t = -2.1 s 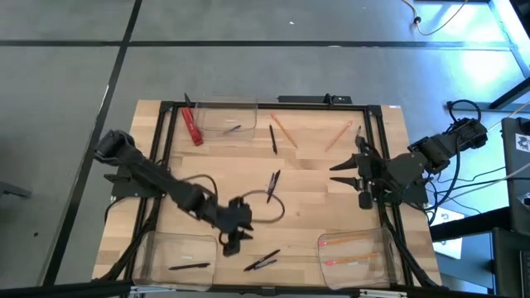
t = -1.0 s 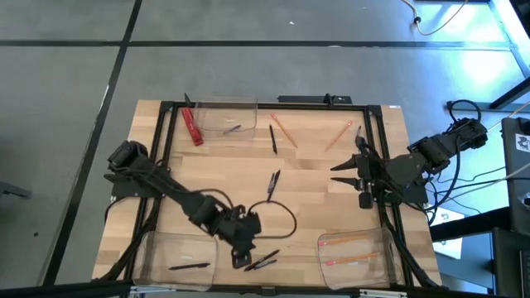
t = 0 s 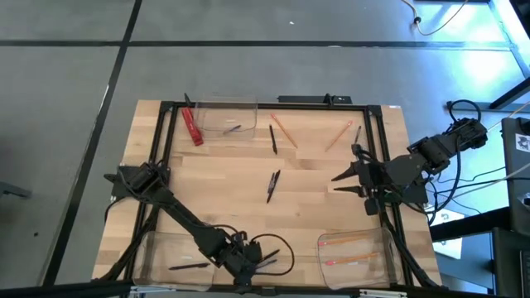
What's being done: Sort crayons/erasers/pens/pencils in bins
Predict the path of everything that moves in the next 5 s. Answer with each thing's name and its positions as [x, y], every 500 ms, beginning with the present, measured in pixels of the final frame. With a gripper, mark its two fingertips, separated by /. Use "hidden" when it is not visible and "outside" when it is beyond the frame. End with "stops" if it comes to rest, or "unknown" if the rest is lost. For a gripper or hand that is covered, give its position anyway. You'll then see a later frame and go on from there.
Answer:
robot's left gripper: [252, 264]/[253, 271] [252, 264]/[252, 272] [253, 262]/[253, 269] [252, 261]/[253, 269] [251, 261]/[252, 269] [251, 261]/[252, 268] [250, 259]/[251, 264] [249, 262]/[249, 262] [251, 256]/[251, 256] stops

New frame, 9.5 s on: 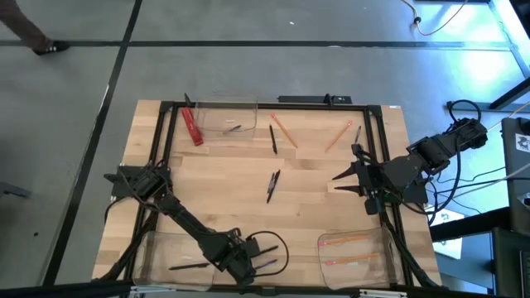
robot's left gripper: [248, 258]/[248, 258] [252, 254]/[252, 254] [255, 251]/[255, 252] [254, 253]/[255, 256] [252, 261]/[252, 267] [252, 262]/[253, 267] [254, 263]/[255, 268] [252, 261]/[253, 266] [251, 255]/[252, 260] stops

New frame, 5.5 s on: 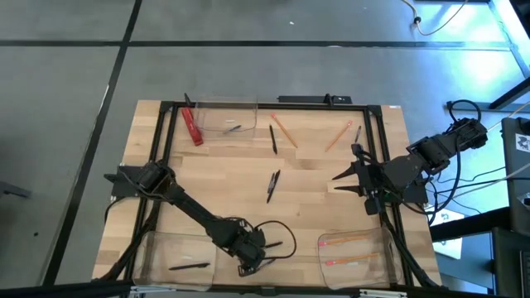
robot's left gripper: [250, 250]/[250, 251] [250, 243]/[250, 243] [251, 242]/[251, 244] [251, 239]/[252, 245] [251, 242]/[251, 248] [252, 243]/[253, 249] [252, 243]/[253, 249] [253, 247]/[253, 248] [252, 248]/[252, 248] [249, 244]/[249, 244] [251, 240]/[251, 240]

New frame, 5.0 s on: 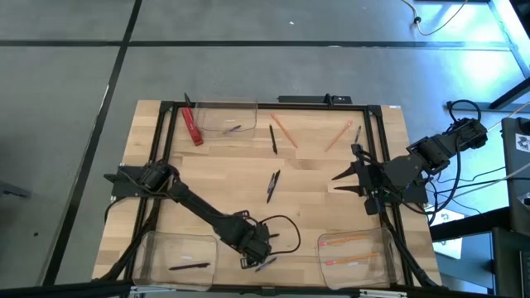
black pen: [260, 238] [259, 233] [248, 225] [230, 228] [204, 245] [189, 252] [182, 254] [183, 247] [184, 244] [188, 245] [189, 246]
robot's left gripper: [251, 240]/[251, 240] [250, 235]/[250, 235] [237, 226]/[237, 226] [217, 229]/[217, 229] [193, 252]/[193, 252] [163, 260]/[163, 260] [169, 257]/[169, 257] [172, 251]/[172, 251] [174, 247]/[174, 247] [174, 246]/[176, 250] [187, 233]/[190, 236]
robot's right gripper: [334, 188]/[332, 180] [334, 188]/[332, 180] [334, 188]/[332, 180] [322, 188]/[320, 179] [296, 185]/[294, 176] [275, 192]/[272, 184] [273, 190]/[270, 182] [273, 190]/[270, 182] [273, 189]/[270, 181] [273, 189]/[270, 181] [292, 162]/[292, 155]

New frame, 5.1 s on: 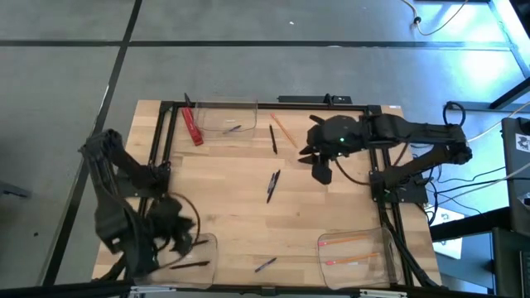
robot's left gripper: [193, 220]/[196, 223] [206, 175]/[210, 177] [208, 159]/[212, 160] [222, 156]/[226, 158] [249, 166]/[251, 168] [265, 180]/[268, 182] [269, 179]/[271, 181] stops
robot's right gripper: [299, 161]/[300, 155] [304, 156]/[306, 150] [292, 170]/[291, 164] [277, 166]/[276, 159] [289, 167]/[288, 160] [295, 177]/[293, 169] stops

